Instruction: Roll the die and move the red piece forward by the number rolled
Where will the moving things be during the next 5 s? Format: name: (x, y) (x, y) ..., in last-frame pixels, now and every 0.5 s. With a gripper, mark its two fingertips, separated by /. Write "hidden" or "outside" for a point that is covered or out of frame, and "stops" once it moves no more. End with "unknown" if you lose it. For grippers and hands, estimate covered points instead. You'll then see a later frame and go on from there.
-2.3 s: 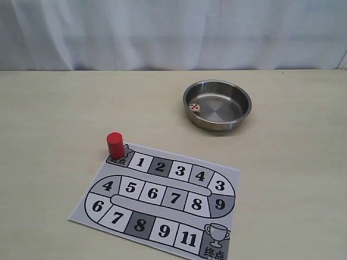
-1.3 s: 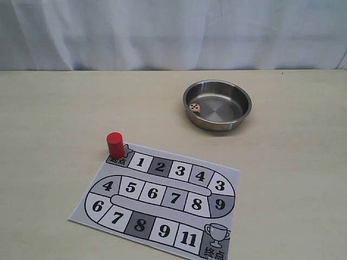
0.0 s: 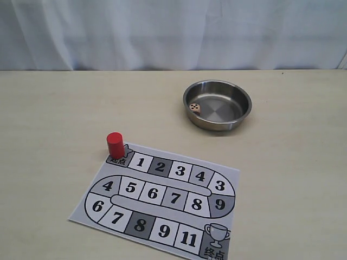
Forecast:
wooden die: (195, 109) (195, 109) (195, 109) (195, 109) (195, 109) (195, 109) (195, 109) (195, 109) (194, 108) (208, 96) (225, 81)
robot's right gripper: outside outside (283, 67)/(301, 65) (250, 78)/(260, 72) (227, 86)/(230, 76) (214, 94)/(217, 83) (199, 105)/(202, 86) (201, 118)/(202, 99) (195, 118)/(196, 102) (196, 116)/(197, 104) (212, 79)/(221, 72)

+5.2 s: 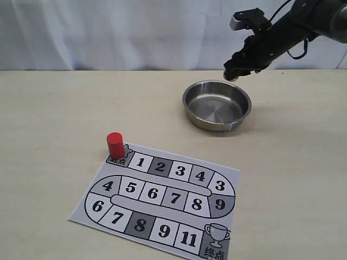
wooden die: (231, 76) (280, 109) (324, 138) (288, 163) (257, 177) (252, 180) stops
robot's right gripper: (226, 77)/(237, 72) (269, 114)/(285, 114) (320, 146)/(340, 142) (266, 147)/(294, 144) (258, 142)/(287, 136) (287, 156)/(312, 151) (296, 175)/(298, 175) (270, 185)/(272, 184) (266, 190)/(268, 189) stops

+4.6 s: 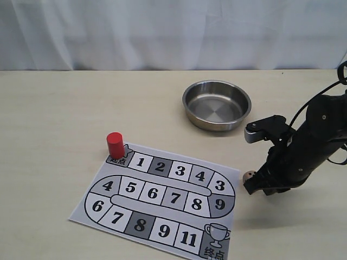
robot's right gripper: (266, 189)/(268, 188) (269, 189)/(270, 188) (265, 155)/(267, 155) (216, 139)/(235, 137) (163, 149)/(183, 141) (114, 149)/(142, 133) (94, 140)/(123, 124) (95, 147)/(123, 131) (103, 145)/(118, 136) (108, 139)/(123, 128) (128, 150)/(143, 140)

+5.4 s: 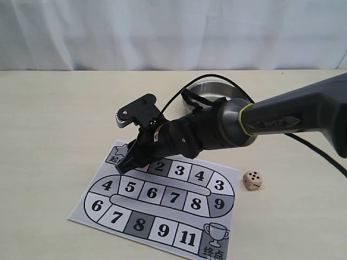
red cylindrical game piece: hidden hidden hidden hidden hidden hidden (184, 157) (179, 161) (186, 151) (200, 162) (200, 159)
robot's right gripper: (130, 155)/(145, 145) (130, 153)/(144, 143) (136, 153)/(151, 142) (152, 152)/(167, 143) (155, 158)/(170, 150) (156, 150)/(172, 140) (174, 156)/(189, 148) (170, 162)/(185, 153) (176, 150)/(192, 141) (189, 162)/(205, 155) (188, 154)/(204, 146)

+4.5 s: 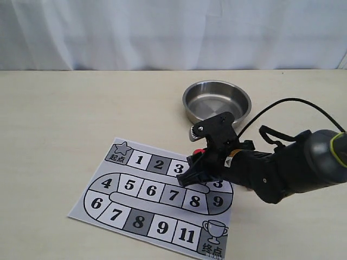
red cylindrical game piece: (200, 162) (200, 159) (202, 156) (211, 164) (219, 171) (219, 170) (219, 169) (219, 171) (220, 172) hidden (220, 174)
robot's right gripper: (189, 162)/(205, 155) (188, 154)/(204, 146) (189, 153)/(205, 144) (208, 169)/(224, 159) (209, 173)/(224, 164) (208, 171)/(224, 163) (208, 168)/(224, 159) (208, 169)/(224, 161) (203, 173)/(230, 160) (205, 164)/(235, 152) (217, 155)/(249, 153)

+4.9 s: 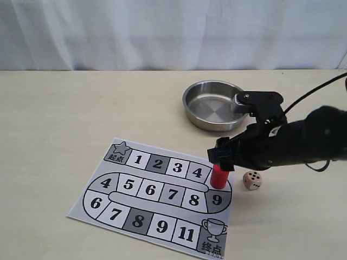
robot's right gripper: (212, 157)/(244, 154) (267, 145)/(287, 146) (325, 152)/(328, 152) outside outside outside outside outside outside outside outside

